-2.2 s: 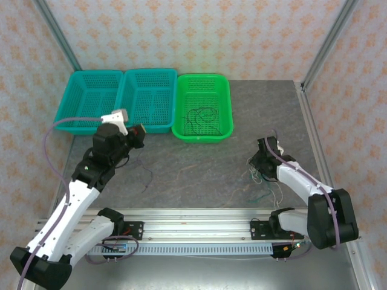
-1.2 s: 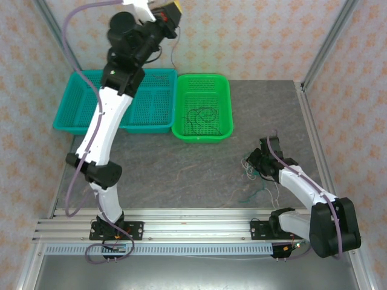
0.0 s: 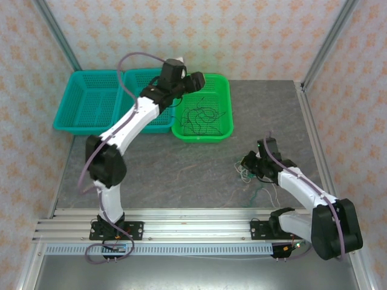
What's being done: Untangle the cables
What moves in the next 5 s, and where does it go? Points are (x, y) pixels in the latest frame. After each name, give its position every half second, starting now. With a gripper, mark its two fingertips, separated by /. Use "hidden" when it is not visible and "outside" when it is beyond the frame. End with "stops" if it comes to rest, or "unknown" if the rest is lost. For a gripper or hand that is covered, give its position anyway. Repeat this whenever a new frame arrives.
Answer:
white cable: (249, 177) (225, 180) (206, 182) (206, 182) (206, 182) (204, 175) (200, 169) (200, 169) (208, 170) (214, 172) (215, 171)
white cable: (263, 187) (241, 183) (223, 181) (223, 181) (223, 183) (221, 180) (220, 178) (220, 174) (217, 167) (220, 167) (221, 167)
white cable: (244, 172) (220, 178) (201, 182) (201, 183) (202, 183) (215, 178) (236, 173) (245, 172) (236, 168) (228, 164) (232, 163)
green cable: (248, 170) (226, 171) (209, 172) (209, 172) (210, 174) (221, 176) (239, 175) (247, 171) (238, 162) (230, 155) (232, 156)
green cable: (255, 185) (238, 187) (225, 188) (225, 188) (225, 188) (229, 185) (242, 182) (254, 181) (250, 178) (245, 175) (245, 175)
robot's left gripper: (187, 82)/(200, 78) (176, 105)/(190, 106) (178, 153)/(189, 155) (187, 171)/(191, 171) (190, 170)/(190, 170) (188, 164)/(188, 164) (155, 156)/(155, 156) (142, 164)/(142, 164) (167, 159)/(176, 161) (200, 162)/(210, 172) (216, 169)/(216, 169)
robot's right gripper: (244, 162)/(244, 163) (197, 168)/(205, 169) (215, 152)/(227, 153) (221, 154)/(233, 156) (204, 166)/(217, 165) (201, 175)/(202, 175) (241, 166)/(242, 166) (254, 166)/(254, 166) (233, 158)/(234, 158) (225, 155)/(226, 155) (230, 153)/(230, 153)

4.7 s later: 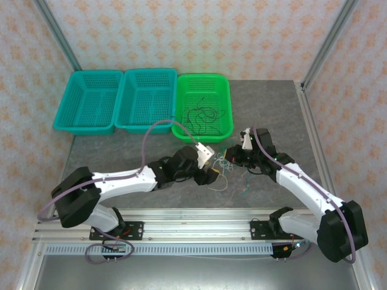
white cable: (216, 173) (215, 169) (208, 160) (170, 159) (165, 159) (167, 153) (170, 147) (163, 142) (141, 140) (144, 119) (146, 98)
white cable: (221, 167) (223, 167) (219, 164) (180, 167) (162, 178) (169, 173) (171, 172) (186, 173) (265, 146) (261, 147) (256, 148)
white cable: (226, 163) (240, 164) (262, 171) (272, 181) (261, 175) hidden hidden hidden (261, 173) stops
green cable: (229, 154) (237, 158) (253, 164) (253, 168) (245, 164) stops
green cable: (244, 175) (250, 175) (268, 177) (275, 183) (264, 179) stops
robot's left gripper: (209, 162)/(218, 172) (213, 163)/(213, 163) (194, 157)/(195, 157) (167, 154)/(167, 154) (162, 156)/(162, 156) (165, 137)/(165, 137) (167, 135)/(167, 135) (147, 132)/(147, 132) (134, 134)/(134, 134) (125, 88)/(125, 88) (131, 48)/(131, 48)
robot's right gripper: (225, 155)/(226, 155) (242, 153)/(242, 154) (277, 166)/(278, 168) (284, 172)/(285, 173) (253, 154)/(263, 165) (203, 159)/(217, 157) (163, 169)/(173, 165) (194, 160)/(194, 160) (263, 142)/(263, 142) (266, 147)/(266, 147) (261, 143)/(261, 143)

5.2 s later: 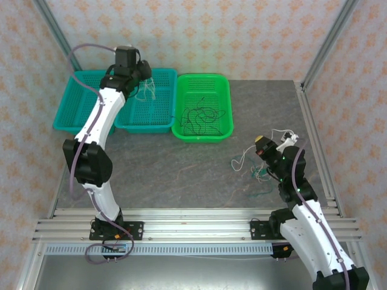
white cable: (146, 90) (161, 101) (161, 101) (161, 101) (161, 101) (161, 101) hidden (161, 101) stops
white cable: (255, 149) (240, 130) (186, 92) (158, 92) (168, 97) (173, 116) stops
robot's left gripper: (137, 70)/(144, 67) (125, 74)/(138, 67) (120, 108)/(136, 109) (127, 116)/(143, 117) (152, 119)/(166, 122) (150, 118)/(165, 121) (161, 116)/(170, 115) (177, 116)/(181, 114) (175, 116)/(180, 114) (175, 116)/(179, 114) (178, 114)/(178, 114)
robot's right gripper: (259, 138)/(259, 138) (241, 115)/(241, 115) (183, 76)/(183, 76) (145, 83)/(156, 85) (171, 79)/(185, 80) (152, 89)/(168, 89) (204, 92)/(222, 88) (236, 108)/(260, 104) (238, 111)/(262, 109) stops

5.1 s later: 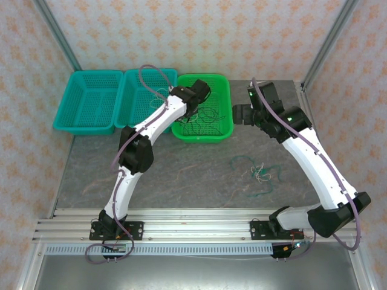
white cable: (174, 115) (164, 103) (150, 107) stops
white cable: (261, 173) (261, 173) (261, 173) (261, 173) (251, 165) (238, 154) (228, 145) (227, 144) (226, 145) (227, 146) (224, 154)
green cable: (245, 164) (245, 164) (245, 164) (245, 164) (242, 162) (237, 160) (233, 158) (231, 157) (230, 156) (231, 157) (231, 160)
green cable: (264, 179) (264, 179) (264, 179) (264, 179) (256, 175) (245, 170) (236, 166) (232, 165) (231, 165) (234, 164) (255, 162)
robot's left gripper: (179, 113)/(179, 113) (158, 95)/(158, 95) (133, 88)/(141, 82) (162, 90)/(171, 86) (183, 125)/(200, 126) (187, 132)/(205, 133) (217, 149)/(227, 151) (225, 144)/(225, 144) (224, 145)/(225, 145) (225, 146)/(226, 146) (219, 158)/(219, 158)
robot's right gripper: (239, 111)/(264, 110) (241, 112)/(266, 111) (247, 131)/(270, 135) (259, 150)/(275, 163) (257, 167)/(257, 167) (241, 153)/(241, 153) (230, 139)/(230, 139) (228, 141)/(228, 141) (237, 153)/(246, 160) (227, 152)/(235, 161) (251, 155)/(251, 155)

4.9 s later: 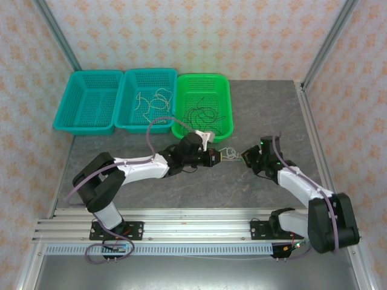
white cable: (230, 154) (203, 153) (206, 157) (207, 155) (208, 153) (208, 156) (206, 157) hidden hidden hidden (144, 156)
green cable: (235, 159) (219, 163) (224, 167) (223, 166) (220, 164) (217, 162) (216, 163) (225, 158) (241, 149) stops
green cable: (248, 162) (281, 163) (258, 167) (256, 166) (256, 166) (256, 166) hidden hidden (256, 166) stops
robot's left gripper: (221, 155)/(221, 156) (200, 155)/(201, 155) (201, 161)/(201, 161) (203, 156)/(203, 156) (204, 157)/(204, 157) (203, 155)/(204, 155) (199, 159)/(199, 159) (191, 159)/(192, 159) (164, 160)/(166, 160) (138, 157)/(144, 155) (131, 160)/(142, 154)
robot's right gripper: (243, 156)/(244, 156) (283, 160)/(283, 160) (246, 156)/(252, 161) (225, 150)/(235, 151) (211, 161)/(222, 157) (212, 160)/(216, 159) (221, 150)/(221, 150) (221, 153)/(221, 153) (256, 157)/(256, 157) (253, 155)/(253, 155) (252, 154)/(252, 154)

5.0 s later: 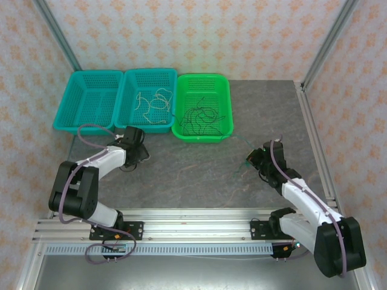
white cable: (144, 156) (146, 149) (148, 116) (154, 105) hidden (149, 106) (149, 106) hidden (149, 106) (149, 106) hidden
green cable: (240, 149) (240, 149) (239, 148) (233, 140) (223, 128) (218, 126) (210, 127) (163, 113) (98, 100) (94, 111) (91, 112)
robot's left gripper: (131, 160)/(142, 154) (141, 149)/(141, 149) (139, 90)/(139, 90) (139, 96)/(155, 85) (184, 119)/(202, 124) (215, 133)/(223, 138) (217, 132)/(217, 132) (146, 82)/(146, 82) (97, 83)/(98, 82) (101, 84)/(109, 76) (160, 99)/(169, 96)
robot's right gripper: (252, 154)/(252, 154) (252, 155)/(252, 155) (251, 154)/(251, 154) (246, 145)/(246, 145) (231, 128)/(231, 128) (225, 123)/(225, 123) (225, 119)/(228, 126) (236, 121)/(243, 129) (237, 124)/(245, 132) (238, 124)/(248, 134) (267, 145)/(277, 162)

